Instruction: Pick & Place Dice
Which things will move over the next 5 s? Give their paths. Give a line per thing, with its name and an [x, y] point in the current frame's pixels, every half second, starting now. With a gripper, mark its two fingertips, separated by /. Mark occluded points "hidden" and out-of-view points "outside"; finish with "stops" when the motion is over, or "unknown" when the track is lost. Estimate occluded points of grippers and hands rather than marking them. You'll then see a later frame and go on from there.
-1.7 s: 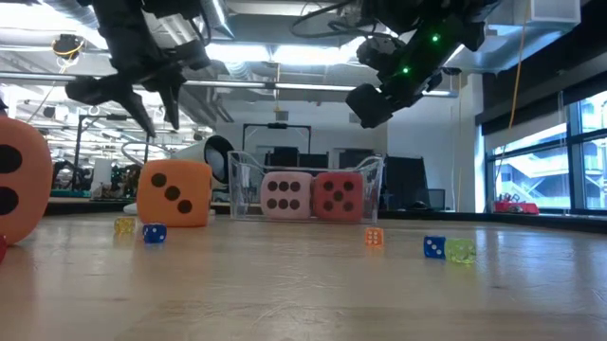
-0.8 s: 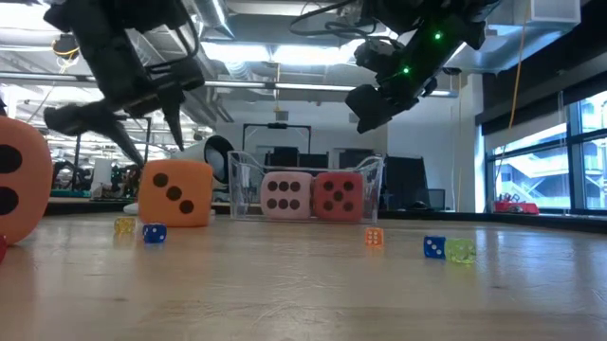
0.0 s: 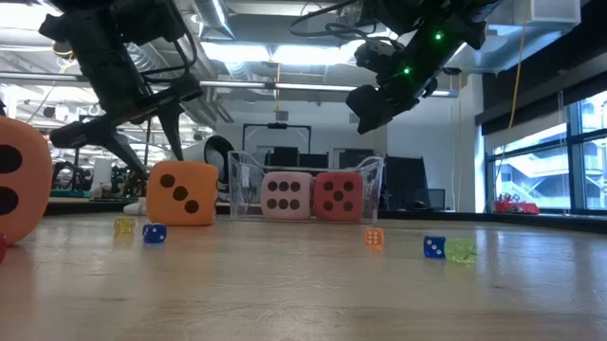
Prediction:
large orange foam die: [182, 193] [228, 195] [227, 188] [266, 121] [281, 112] [283, 129] [285, 149] [283, 149] stops
clear plastic bin: [306, 189] [325, 190] stops
large pink foam die: [286, 195] [305, 196] [308, 196] [308, 196] [308, 196] [305, 196] stops
large red foam die: [338, 196] [354, 197] stops
robot's left gripper: [153, 181]/[183, 167] [180, 218]/[198, 211] [193, 182]/[196, 180] [241, 97]/[243, 94] [259, 94]/[260, 93] [268, 140]/[268, 139] [264, 138]/[265, 138] [265, 139]/[266, 138] [267, 144]/[268, 144] [275, 142]/[280, 137] [296, 110]/[300, 101]
robot's right gripper: [360, 132]/[376, 122] [361, 136]/[376, 127] [369, 132]/[386, 121] [372, 115]/[390, 107] [371, 112]/[390, 106] [368, 116]/[386, 110] stops

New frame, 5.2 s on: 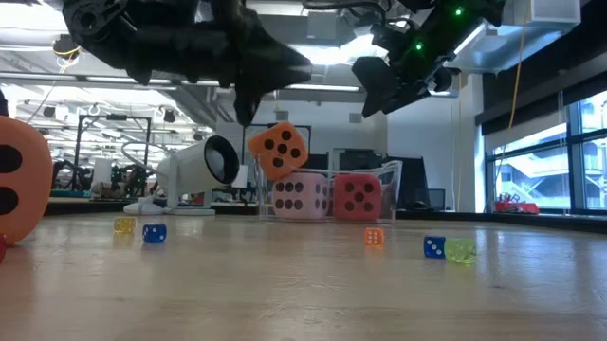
robot's left gripper: [306, 72]/[305, 60] [304, 60]/[302, 46] outside outside outside outside outside outside stops
robot's right gripper: [364, 115]/[383, 112] [339, 87]/[358, 90] [317, 50]/[333, 62] [324, 15]/[329, 41] [382, 34]/[364, 59] [372, 128]/[367, 149] [363, 165]/[369, 181] [371, 232]/[379, 236] [366, 229]/[378, 232] [365, 250]/[380, 248] [371, 251]/[378, 250]

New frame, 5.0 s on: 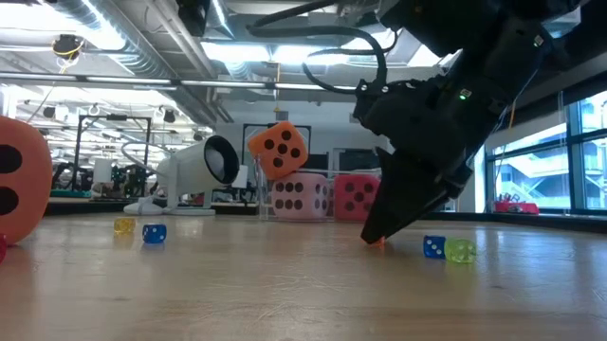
small orange die: [376, 237] [372, 194] [345, 98] [329, 94] [323, 137] [323, 188] [319, 216] stops
robot's left gripper: outside outside outside outside outside outside outside outside outside outside [167, 4]/[167, 3]
robot's right gripper: [371, 251]/[378, 250] [357, 198]/[362, 200] [341, 89]/[346, 92] [320, 95]/[324, 98] [317, 146]/[322, 149] [319, 162]/[327, 166] [308, 146]/[315, 153] [284, 45]/[288, 57] outside outside outside

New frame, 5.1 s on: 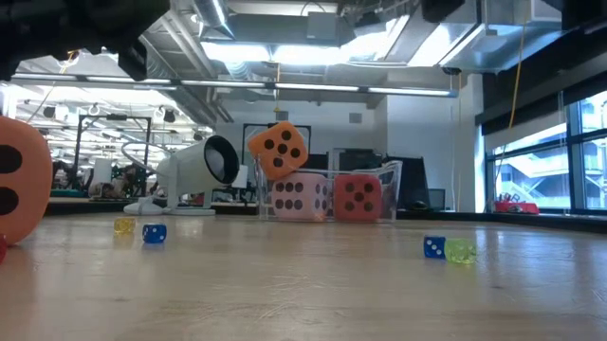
robot's right gripper: outside outside [431, 85]/[425, 93] [487, 79]/[467, 95] [456, 142]/[447, 155] [484, 159]/[481, 168] [490, 208]/[485, 211] [476, 234]/[478, 230] [480, 257]/[470, 242] [459, 255]/[454, 242] [461, 273]/[453, 261]

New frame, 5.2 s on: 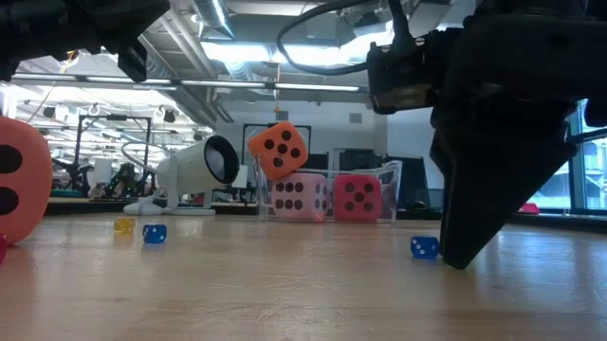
small translucent green die: [460, 251] [460, 252] [460, 253] [460, 253] [459, 253] [457, 253] [458, 253] [433, 205] [369, 139] [344, 106] [342, 135]
robot's right gripper: [457, 272]/[451, 264] [456, 272]/[452, 267] [455, 274]/[456, 268] [471, 279]/[468, 273] [473, 279]/[470, 274] [478, 270]/[474, 267] [478, 269]/[475, 267] [459, 225]/[460, 226] [349, 141]/[355, 144] [339, 111]/[343, 112] [338, 139]/[342, 139]

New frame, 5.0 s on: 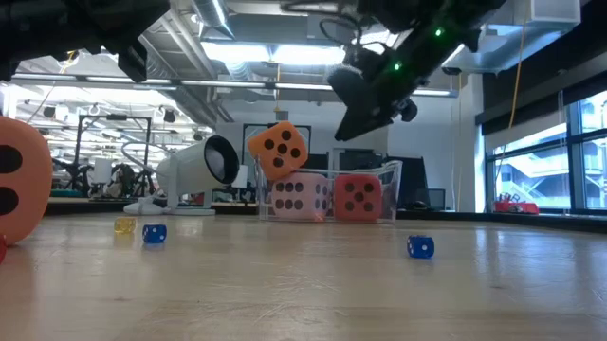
small translucent green die: [342, 135] [351, 153] [350, 165] [344, 175] [340, 177] [340, 190] [344, 217] stops
robot's right gripper: [338, 139]/[342, 139] [348, 157]/[351, 156] [342, 168]/[349, 167] [339, 176]/[347, 175] [333, 173]/[341, 172] [330, 171]/[337, 171] [328, 141]/[335, 140] [313, 111]/[318, 119] [324, 87]/[329, 96] [354, 70]/[354, 85] [396, 109]/[389, 123]

